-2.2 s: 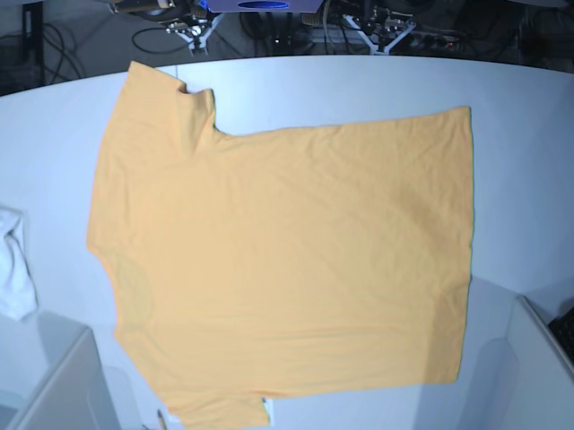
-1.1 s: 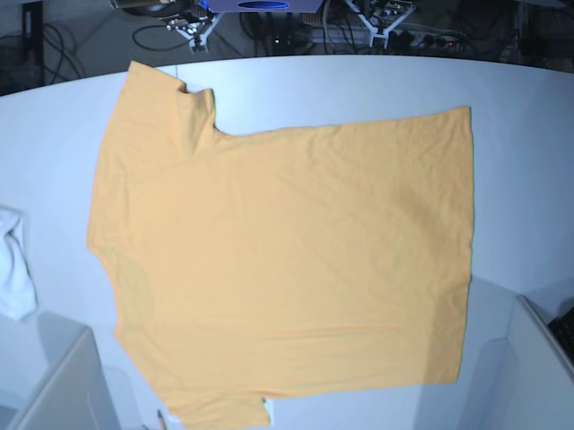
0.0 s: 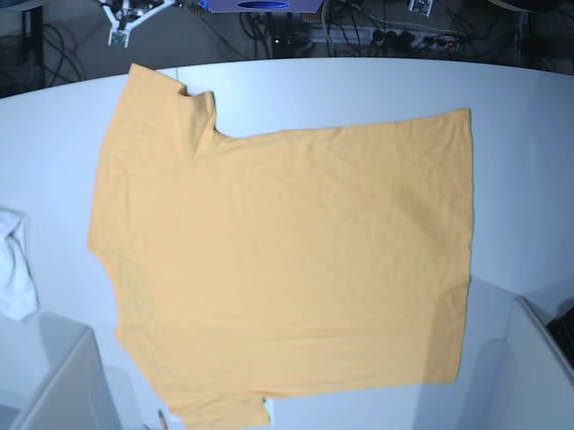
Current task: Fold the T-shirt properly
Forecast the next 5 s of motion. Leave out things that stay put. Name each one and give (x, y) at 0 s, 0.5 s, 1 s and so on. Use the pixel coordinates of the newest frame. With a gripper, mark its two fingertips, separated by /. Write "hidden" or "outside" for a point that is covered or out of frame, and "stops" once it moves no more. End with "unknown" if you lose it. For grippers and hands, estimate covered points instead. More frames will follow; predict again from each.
yellow T-shirt: (274, 253) (274, 253) (274, 253) (274, 253) (274, 253) (274, 253) (274, 253) (273, 251) (269, 239) (265, 229) (263, 233)
robot's left gripper: (412, 4)/(412, 4) (410, 52)/(410, 52) (427, 93)/(427, 93) (496, 107)/(462, 118) (488, 113)/(457, 123) (489, 105)/(465, 122) (469, 122)/(450, 136) (456, 124)/(453, 126) (464, 116)/(463, 116) (458, 115)/(457, 115) (448, 139)/(447, 139)
robot's right gripper: (132, 20)/(131, 20) (74, 89)/(73, 89) (98, 167)/(86, 164) (95, 163)/(79, 151) (107, 154)/(93, 143) (118, 145)/(118, 145) (117, 143)/(117, 142) (117, 142)/(117, 142) (105, 117)/(105, 117) (98, 120)/(98, 120) (98, 142)/(97, 142)

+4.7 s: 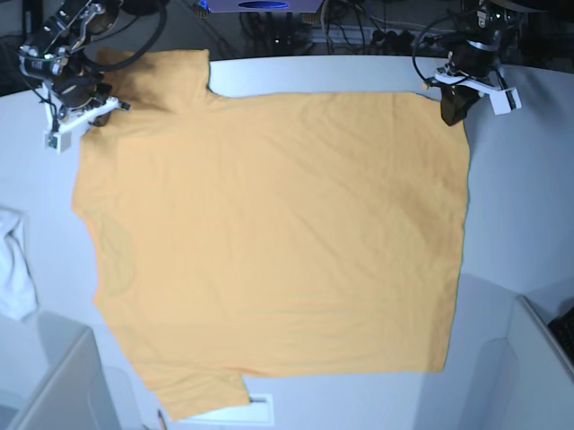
yellow T-shirt: (264, 229) (262, 236) (260, 242) (262, 235) (261, 231) (261, 229) (260, 231) (257, 239) (253, 246) (254, 256) (260, 267)
robot's left gripper: (448, 122)/(447, 122) (439, 148)/(438, 149) (444, 166)/(443, 166) (442, 146)/(441, 146) (441, 126)/(440, 127) (448, 114)/(447, 115) (449, 123)/(448, 123) (462, 173)/(461, 173) (452, 196)/(451, 196) (462, 216)/(462, 216) (466, 217)/(465, 217)
robot's right gripper: (99, 128)/(99, 128) (91, 159)/(90, 159) (90, 178)/(90, 178) (99, 153)/(99, 153) (89, 143)/(89, 143) (91, 131)/(91, 131) (91, 128)/(91, 128) (91, 129)/(91, 129) (93, 160)/(93, 160) (90, 190)/(89, 190) (108, 217)/(107, 217)

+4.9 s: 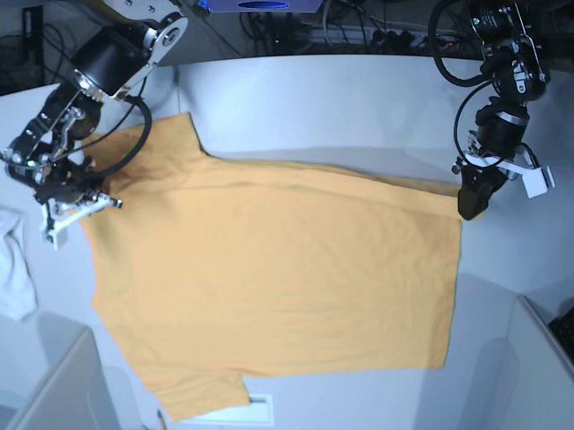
yellow T-shirt: (259, 266) (262, 271) (264, 272) (267, 276) (273, 280) (275, 280) stops
robot's left gripper: (465, 214)/(464, 215) (469, 209)/(468, 209) (472, 213)/(471, 213) (474, 223)/(473, 224) (473, 227)/(472, 228) (481, 231)/(470, 237) (514, 188)/(489, 211) (488, 167)/(467, 189) (478, 171)/(464, 195) (462, 182)/(453, 195) (466, 194)/(465, 195)
robot's right gripper: (99, 209)/(98, 209) (108, 239)/(108, 238) (113, 251)/(112, 251) (122, 271)/(121, 271) (125, 284)/(125, 284) (134, 289)/(119, 277) (77, 261)/(63, 241) (85, 222)/(76, 199) (94, 230)/(86, 207) (94, 232)/(86, 209) (94, 218)/(93, 217)

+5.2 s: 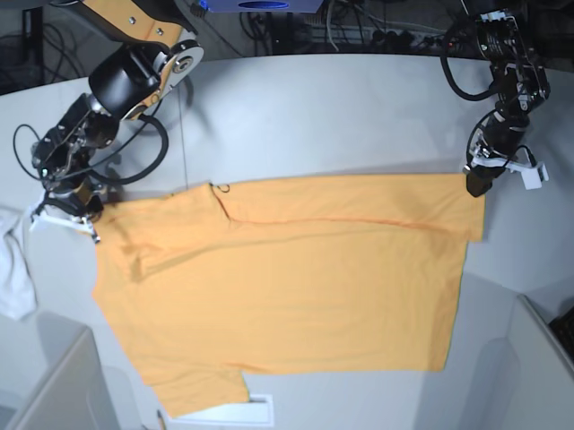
yellow T-shirt: (278, 280) (279, 269) (272, 226) (272, 212) (272, 197) (273, 192) stops
robot's left gripper: (473, 194)/(472, 195) (481, 192)/(480, 192) (472, 145)/(470, 146) (467, 106)/(466, 106) (466, 95)/(465, 95) (517, 93)/(496, 104) (549, 133)/(530, 149) (505, 178)/(505, 178) (510, 159)/(510, 159) (505, 147)/(505, 147) (506, 151)/(506, 151)
robot's right gripper: (85, 222)/(85, 221) (76, 210)/(76, 209) (74, 155)/(74, 154) (78, 121)/(78, 120) (80, 111)/(79, 110) (72, 128)/(62, 111) (57, 180)/(43, 164) (81, 285)/(63, 271) (103, 331)/(80, 315) (106, 295)/(81, 278) (115, 296)/(95, 284)

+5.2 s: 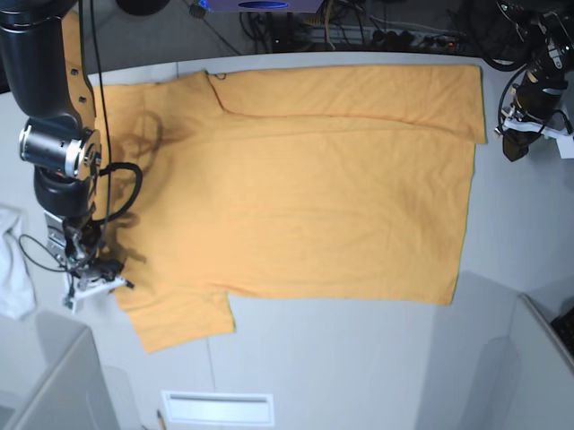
yellow T-shirt: (273, 192) (273, 192) (273, 192) (273, 192) (273, 192) (272, 192) (272, 189) (271, 177) (267, 157) (267, 148) (267, 139)
robot's left gripper: (509, 158)/(509, 158) (546, 216)/(522, 237) (486, 279)/(456, 294) (454, 295)/(423, 306) (439, 291)/(438, 291) (430, 285)/(428, 286) (448, 279)/(447, 279) (447, 259)/(445, 259) (455, 210)/(453, 210) (464, 193)/(463, 193) (458, 162)/(457, 163)
robot's right gripper: (110, 291)/(99, 285) (107, 288)/(106, 288) (107, 288)/(107, 288) (107, 288)/(107, 288) (107, 288)/(107, 288) (102, 302)/(102, 302) (97, 299)/(96, 298) (83, 276)/(83, 276) (75, 253)/(75, 253) (56, 231)/(56, 231) (48, 187)/(47, 187)

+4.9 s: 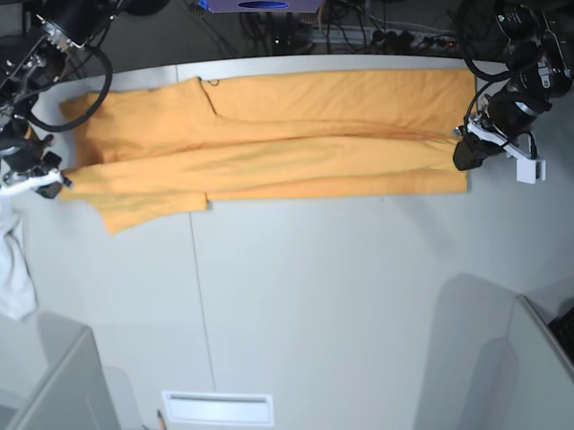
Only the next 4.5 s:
yellow T-shirt: (267, 140) (268, 135) (268, 131) (268, 128) (268, 128) (269, 136) (283, 174) (322, 194) stops
robot's left gripper: (458, 167)/(457, 167) (463, 141)/(461, 141) (464, 131)/(462, 131) (462, 114)/(460, 114) (501, 139)/(475, 145) (432, 136)/(432, 136) (455, 181)/(455, 181) (485, 216)/(485, 216) (565, 184)/(556, 187) (542, 170)/(511, 179)
robot's right gripper: (49, 201)/(49, 200) (62, 157)/(61, 157) (49, 151)/(49, 151) (55, 129)/(55, 129) (64, 163)/(51, 156) (113, 144)/(112, 143) (137, 183)/(136, 183) (169, 207)/(168, 207) (168, 227)/(168, 227) (172, 218)/(171, 217)

